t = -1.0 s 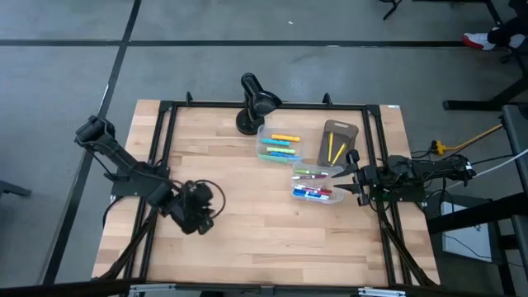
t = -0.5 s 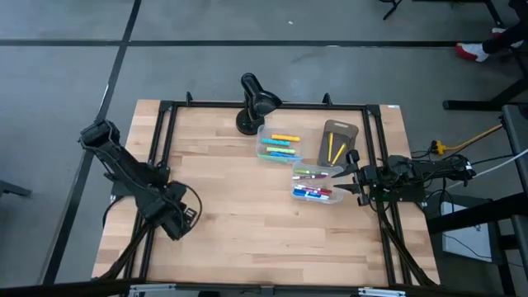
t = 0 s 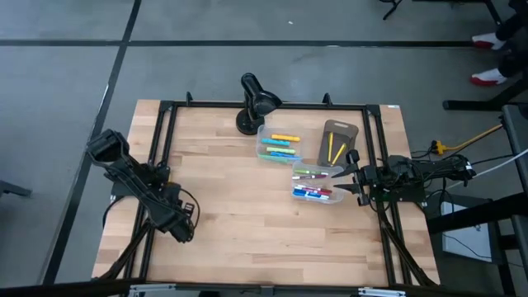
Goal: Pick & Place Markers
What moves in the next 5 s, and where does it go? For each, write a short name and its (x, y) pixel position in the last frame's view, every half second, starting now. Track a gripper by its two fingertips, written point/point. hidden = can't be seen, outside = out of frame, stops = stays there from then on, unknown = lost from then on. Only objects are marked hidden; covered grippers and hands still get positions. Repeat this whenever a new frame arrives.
orange-yellow marker: (169, 188) (169, 188) (169, 188) (170, 187) (176, 185) (184, 183) (196, 184) (219, 188) (243, 189) (261, 181) (266, 172)
robot's left gripper: (165, 200)/(171, 202) (168, 206)/(174, 208) (163, 202)/(169, 203) (164, 201)/(170, 202) (169, 196)/(174, 197) (178, 190)/(183, 191) (190, 190)/(193, 191) (212, 196)/(214, 198) (239, 196)/(241, 199) (257, 189)/(258, 191) (262, 176)/(263, 179)

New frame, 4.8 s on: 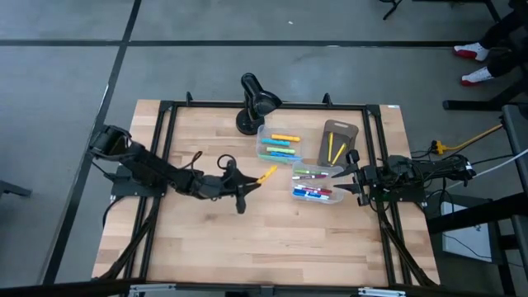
orange-yellow marker: (265, 176) (269, 167) (271, 169) (274, 167) (276, 158) (281, 153) (281, 144) stops
robot's left gripper: (260, 182)/(261, 185) (264, 171)/(265, 174) (266, 173)/(266, 176) (266, 172)/(267, 176) (269, 162)/(270, 165) (274, 156)/(275, 159) (279, 144)/(280, 147) (272, 137)/(275, 143) (271, 138)/(275, 145) (274, 152)/(277, 159) (253, 159)/(257, 167)

